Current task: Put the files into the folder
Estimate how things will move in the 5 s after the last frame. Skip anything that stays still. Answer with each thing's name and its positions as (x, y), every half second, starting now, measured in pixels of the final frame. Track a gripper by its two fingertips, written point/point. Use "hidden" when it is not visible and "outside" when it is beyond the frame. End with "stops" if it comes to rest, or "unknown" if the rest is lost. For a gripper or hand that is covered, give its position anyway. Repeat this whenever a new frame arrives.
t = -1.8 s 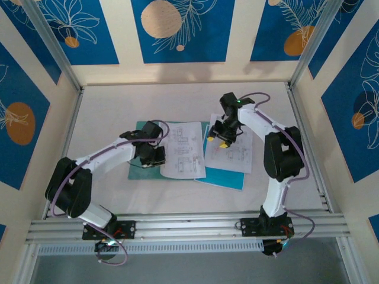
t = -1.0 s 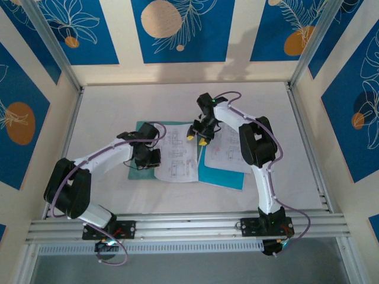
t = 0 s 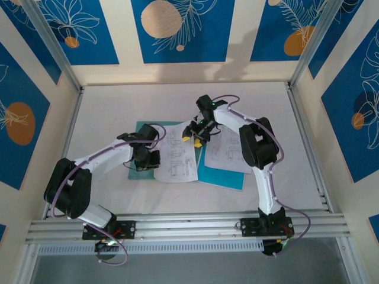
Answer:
white printed sheet: (175, 152) (175, 154) (175, 156) (175, 156) (180, 151) (185, 144) (191, 136) (187, 134) (186, 133) (191, 133) (187, 135)
robot's left gripper: (155, 167)/(155, 167) (154, 169)/(154, 169) (154, 171)/(154, 171) (154, 171)/(154, 171) (148, 171)/(154, 169) (128, 173)/(132, 171) (128, 176)/(128, 176) stops
robot's right gripper: (184, 141)/(192, 145) (183, 151)/(191, 155) (182, 164)/(189, 167) (185, 167)/(186, 167) (193, 165)/(193, 165) (203, 148)/(204, 148) (205, 146)/(206, 146) (197, 148)/(197, 148) (197, 147)/(197, 147) (199, 147)/(200, 147) (193, 147)/(193, 147)

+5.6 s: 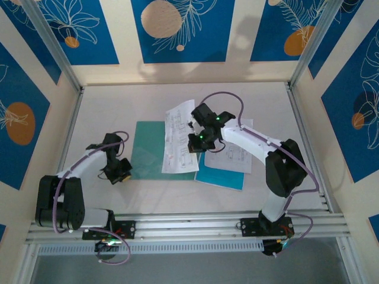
white printed sheet: (181, 139) (178, 142) (172, 144) (167, 145) (162, 147) (159, 148) (157, 149) stops
robot's right gripper: (191, 151)/(192, 151) (190, 153)/(190, 153) (184, 155)/(185, 155) (180, 157)/(180, 157) (175, 159)/(176, 159) (172, 160)/(172, 160) (170, 161)/(170, 161) stops

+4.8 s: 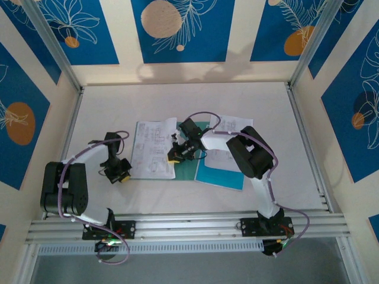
white printed sheet: (155, 149) (156, 150) (158, 151) (158, 151) (158, 151) (161, 154) stops
robot's left gripper: (127, 179)/(127, 179) (126, 179)/(126, 179) (126, 179)/(126, 179) (133, 165)/(133, 165) (152, 170)/(152, 170) (161, 178)/(161, 178) (162, 179)/(162, 179) stops
robot's right gripper: (168, 161)/(168, 161) (167, 162)/(171, 163) (172, 155)/(183, 157) (195, 152)/(198, 154) (199, 161)/(200, 161) (207, 157)/(208, 157) (200, 153)/(201, 153) (196, 156)/(197, 156) stops

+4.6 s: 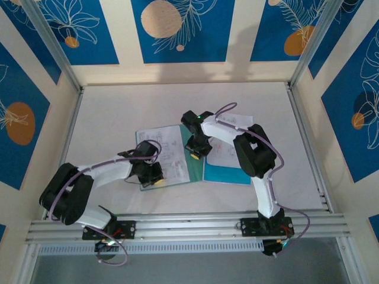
robot's right gripper: (197, 157)/(197, 157) (198, 157)/(199, 158) (198, 157)/(199, 157) (200, 145)/(201, 145) (194, 156)/(194, 156) (196, 159)/(196, 159) (197, 159)/(197, 159) (200, 160)/(200, 160) (197, 150)/(198, 150) (192, 157)/(192, 157) (195, 162)/(195, 162)

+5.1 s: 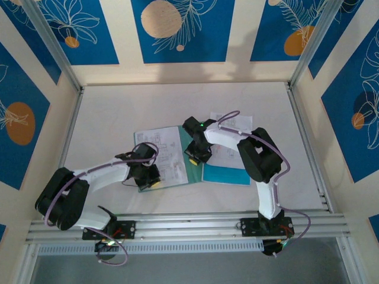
white printed sheet: (160, 157) (159, 157) (159, 157) (159, 157) (159, 157) (159, 157) (159, 157) (159, 157) (162, 156) (168, 153) (168, 153)
green folder with metal clip: (186, 154) (185, 154) (185, 154) (185, 154) (185, 154) (185, 154) (185, 154) (185, 154) (187, 153) (194, 150) (194, 150)
blue notebook: (227, 154) (226, 154) (226, 154) (226, 154) (226, 154) (226, 154) (226, 154) (226, 154) (228, 153) (234, 151) (235, 151)
robot's right gripper: (195, 162)/(195, 162) (193, 155)/(193, 156) (193, 157)/(193, 157) (193, 157)/(193, 157) (193, 158)/(194, 158) (194, 158)/(194, 158) (195, 159)/(195, 160) (194, 159)/(195, 160) (196, 160)/(196, 160) (202, 153)/(202, 153) (202, 143)/(203, 144)

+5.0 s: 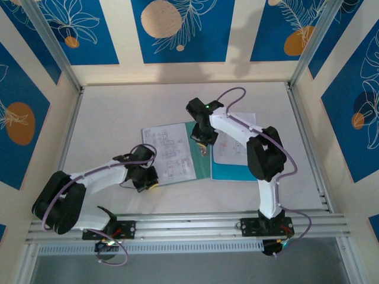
white printed sheet: (236, 138) (235, 138) (235, 138) (234, 140) (231, 144) (231, 144) (231, 145) (232, 146) (233, 149) (233, 152) (233, 152)
blue notebook: (235, 151) (233, 151) (233, 152) (232, 154) (228, 158) stops
robot's left gripper: (155, 184)/(155, 184) (154, 185)/(154, 185) (154, 185)/(154, 185) (150, 185)/(150, 185) (144, 177)/(149, 174) (182, 176)/(187, 174) (198, 185)/(204, 183) (202, 185)/(204, 184) stops
robot's right gripper: (202, 144)/(203, 144) (196, 140)/(209, 151) (186, 133)/(195, 143) (185, 122)/(193, 131) (209, 130)/(218, 137) (224, 156)/(229, 162) (226, 164)/(231, 169) (226, 166)/(231, 170) (228, 170)/(232, 174) (227, 174)/(232, 178) (227, 167)/(232, 172)

